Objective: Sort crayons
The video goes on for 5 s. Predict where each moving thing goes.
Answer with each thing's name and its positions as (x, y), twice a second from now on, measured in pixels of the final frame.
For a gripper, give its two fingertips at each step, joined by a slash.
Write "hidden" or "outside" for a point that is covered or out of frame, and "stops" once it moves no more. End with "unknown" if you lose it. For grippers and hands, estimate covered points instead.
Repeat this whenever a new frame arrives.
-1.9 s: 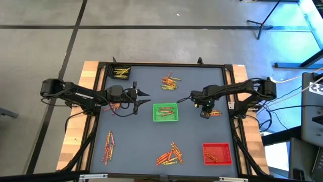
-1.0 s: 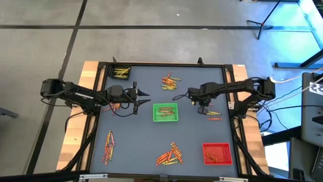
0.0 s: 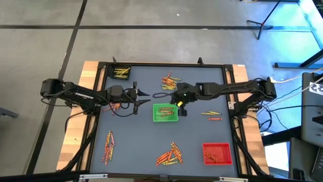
robot's right gripper: (171, 104)/(171, 103) (165, 109)/(165, 108) (164, 111)/(164, 110) (167, 113)/(167, 108) (185, 112)/(184, 106) (194, 112)/(194, 107) (201, 110)/(202, 104) (206, 111)/(207, 105) (204, 113)/(204, 108) (201, 115)/(202, 110) (203, 116)/(204, 111)

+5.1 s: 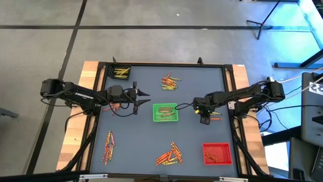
yellow crayon: (208, 114) (208, 114) hidden hidden (173, 96) (170, 97) (168, 98) hidden hidden hidden hidden
robot's left gripper: (151, 96)/(151, 100) (151, 96)/(151, 99) (151, 96)/(151, 99) (153, 92)/(153, 99) (164, 86)/(165, 93) (169, 92)/(169, 99) (172, 94)/(171, 101) (172, 97)/(172, 98) (159, 81)/(159, 81) (132, 64)/(132, 64) (122, 69)/(122, 69)
robot's right gripper: (203, 116)/(204, 112) (204, 114)/(204, 113) (197, 109)/(197, 109) (180, 101)/(180, 100) (172, 94)/(172, 93) (170, 96)/(170, 96) (168, 98)/(168, 97) (168, 98)/(168, 97) (175, 96)/(177, 88) stops

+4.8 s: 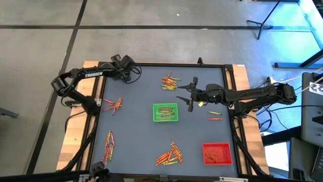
yellow crayon: (215, 113) (215, 113) (215, 113) (215, 113) (215, 113) (215, 113) (214, 111) (213, 109) (210, 105) (197, 97) (183, 89)
robot's left gripper: (123, 67)/(123, 67) (122, 68)/(123, 70) (141, 72)/(142, 75) (156, 96)/(156, 100) (155, 103)/(155, 107) (155, 102)/(155, 106) (155, 103)/(155, 106) (155, 103)/(155, 106) (155, 102)/(155, 106) (157, 94)/(157, 101) (160, 89)/(161, 96)
robot's right gripper: (176, 96)/(178, 87) (176, 96)/(178, 88) (176, 97)/(178, 88) (184, 97)/(186, 90) (203, 105)/(205, 98) (210, 112)/(212, 106) (213, 115)/(214, 108) (213, 110)/(213, 109) (210, 106)/(210, 105) (199, 91)/(199, 91) (182, 86)/(182, 86)

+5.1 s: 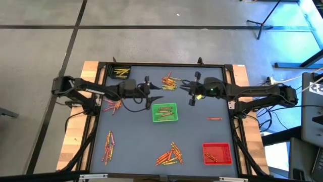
yellow crayon: (181, 87) (177, 91) (173, 95) (171, 96) (172, 95) hidden hidden hidden (122, 75) stops
robot's left gripper: (163, 89)/(164, 96) (170, 90)/(170, 97) (173, 92)/(173, 99) (173, 98)/(173, 98) (160, 82)/(160, 83) (129, 70)/(129, 71) (120, 72)/(120, 73) (133, 73)/(135, 76) (160, 96)/(160, 100) (159, 100)/(159, 104) (160, 101)/(159, 105)
robot's right gripper: (180, 87)/(180, 86) (178, 92)/(178, 91) (172, 96)/(172, 95) (172, 99)/(172, 98) (175, 97)/(176, 90) (175, 97)/(176, 90) (175, 97)/(176, 90) (175, 97)/(175, 90) (180, 96)/(181, 89) (200, 105)/(202, 99) (207, 111)/(209, 105)

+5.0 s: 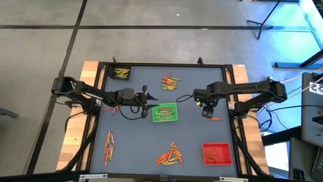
red-orange crayon: (215, 119) (215, 119) (215, 119) (215, 119) (215, 118) hidden hidden hidden hidden (213, 156) (213, 156)
robot's left gripper: (160, 101)/(159, 105) (160, 101)/(159, 105) (160, 101)/(159, 105) (160, 101)/(159, 105) (160, 101)/(159, 105) (160, 100)/(160, 105) (160, 101)/(159, 105) (160, 101)/(159, 105) (160, 99)/(160, 103) (161, 87)/(161, 91) (160, 87)/(161, 91)
robot's right gripper: (207, 111)/(209, 105) (211, 117)/(212, 111) (214, 120)/(215, 114) (214, 120)/(214, 117) (213, 117)/(213, 117) (213, 131)/(213, 130) (214, 152)/(214, 151) (215, 151)/(217, 146) (193, 111)/(194, 106) (177, 93)/(178, 88) (174, 85)/(176, 79)

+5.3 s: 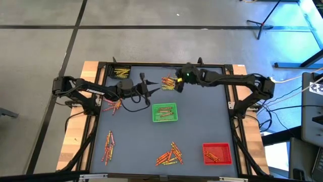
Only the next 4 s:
yellow crayon: (175, 79) (175, 79) (175, 79) (175, 79) (175, 79) hidden (170, 76) (167, 80) (165, 83)
robot's left gripper: (159, 83)/(160, 87) (155, 81)/(155, 84) (155, 78)/(156, 82) (155, 78)/(156, 82) (155, 78)/(156, 82) (155, 76)/(156, 80) (158, 75)/(159, 81) (166, 83)/(166, 88) (166, 84)/(166, 84)
robot's right gripper: (173, 79)/(177, 72) (175, 74)/(178, 69) (177, 80)/(179, 76) (177, 81)/(178, 78) (179, 79)/(179, 79) (177, 76)/(177, 76) (168, 78)/(168, 78) (164, 85)/(164, 84) (164, 86)/(164, 85)

